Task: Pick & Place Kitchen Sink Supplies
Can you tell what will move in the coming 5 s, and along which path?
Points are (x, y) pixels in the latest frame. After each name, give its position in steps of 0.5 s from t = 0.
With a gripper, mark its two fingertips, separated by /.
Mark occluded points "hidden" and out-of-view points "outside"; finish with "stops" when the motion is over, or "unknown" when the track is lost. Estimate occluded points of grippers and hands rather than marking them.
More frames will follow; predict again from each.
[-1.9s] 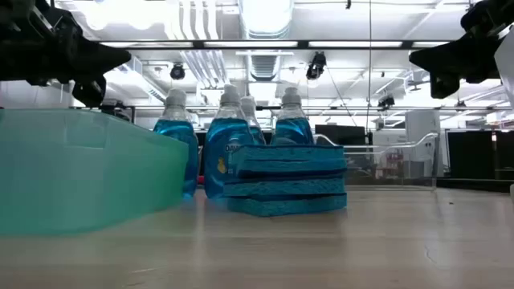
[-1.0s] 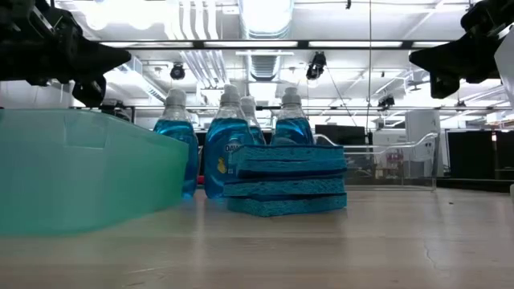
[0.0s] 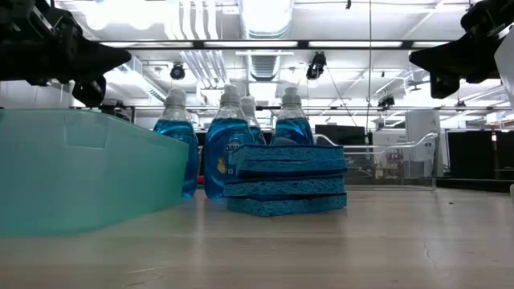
robot's right gripper: (410, 59)/(410, 59) (410, 59)/(410, 59) (412, 35)/(412, 35) (417, 13)/(417, 13) (399, 35)/(399, 35) (343, 40)/(343, 40) (307, 30)/(299, 43) (276, 45)/(264, 60) (285, 91)/(266, 101) (287, 135)/(267, 136) (286, 159)/(266, 154)

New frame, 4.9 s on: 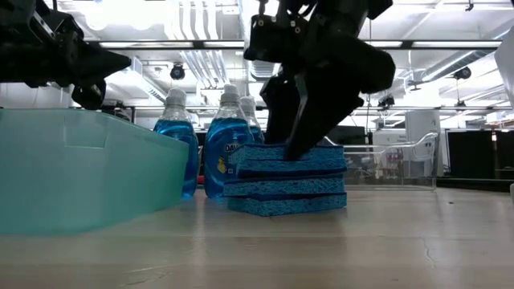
blue sponge: (288, 153) (287, 153) (287, 150) (299, 113) (311, 75) (328, 92) (349, 166) (357, 191) stops
robot's right gripper: (288, 156)/(268, 153) (284, 160)/(266, 156) (284, 155)/(269, 153) (288, 110)/(272, 115) (313, 62)/(296, 73) (323, 52)/(310, 56) (337, 25)/(329, 29) (351, 75)/(340, 72) (349, 118)/(330, 111) (357, 153)/(336, 145) (360, 184)/(340, 172)

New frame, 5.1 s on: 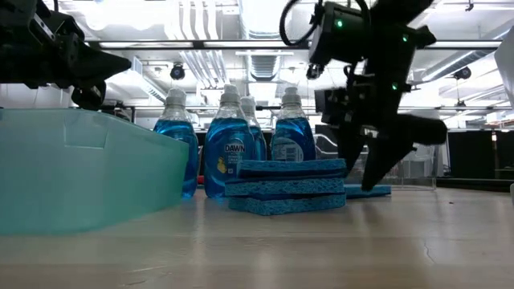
blue sponge: (357, 191) (357, 191) (357, 174) (356, 153) (355, 123) (359, 127) (368, 152) (370, 167) (371, 169) (367, 177) (363, 183)
robot's right gripper: (362, 190)/(342, 177) (357, 199)/(346, 190) (348, 184)/(348, 184) (347, 142)/(347, 142) (344, 112)/(344, 112) (350, 124)/(350, 124) (359, 151)/(359, 151) (361, 166)/(361, 166) (361, 170)/(361, 170) (360, 169)/(360, 169) (362, 165)/(360, 161)

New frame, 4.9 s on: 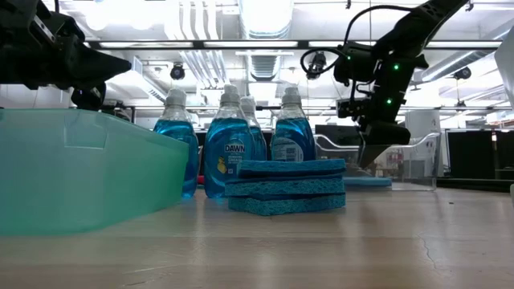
blue sponge: (292, 169) (292, 169) (292, 169) (292, 169) (292, 169) (291, 169) (288, 161) (284, 122) (280, 82) (298, 50) (321, 20)
robot's right gripper: (361, 168)/(359, 165) (348, 133)/(347, 131) (326, 86)/(324, 87) (300, 59)/(291, 59) (295, 115)/(281, 111) (295, 175)/(283, 164) (289, 171)/(284, 166) (285, 146)/(285, 146) (279, 70)/(279, 70) (300, 18)/(300, 18) (324, 13)/(324, 13)

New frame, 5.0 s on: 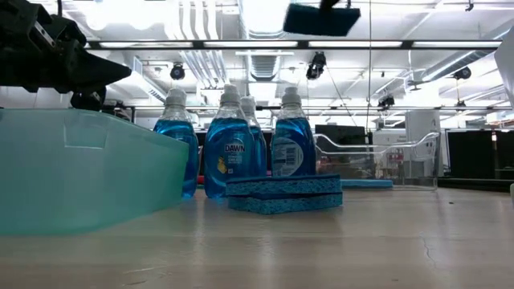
blue sponge: (321, 20) (339, 67) (351, 114) (354, 134) (358, 151) (359, 158) (358, 162) (359, 164) (362, 174) stops
robot's right gripper: (324, 13)/(324, 13) (341, 62)/(341, 62) (352, 110)/(352, 110) (357, 138)/(357, 138) (357, 145)/(357, 145) (362, 158)/(362, 158) (361, 160)/(361, 160) (360, 162)/(360, 162) (360, 162)/(358, 159) (339, 137)/(338, 134) (318, 107)/(318, 105)

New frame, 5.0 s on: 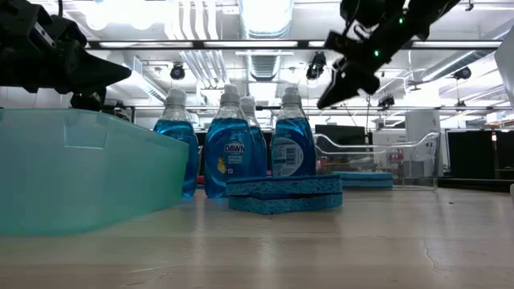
blue sponge: (284, 185) (284, 185) (284, 185) (284, 185) (284, 185) (284, 187) (286, 186) (278, 153) (267, 111) (262, 72) (282, 43)
blue sponge: (285, 203) (285, 203) (285, 203) (285, 203) (285, 203) (285, 203) (285, 203) (282, 202) (278, 201) stops
robot's right gripper: (318, 107)/(318, 105) (304, 62)/(301, 62) (294, 44)/(289, 48) (273, 62)/(266, 68) (292, 140)/(283, 136) (299, 186)/(290, 177) (301, 192)/(299, 188) (288, 158)/(288, 158) (275, 114)/(275, 114) (277, 47)/(277, 47) outside

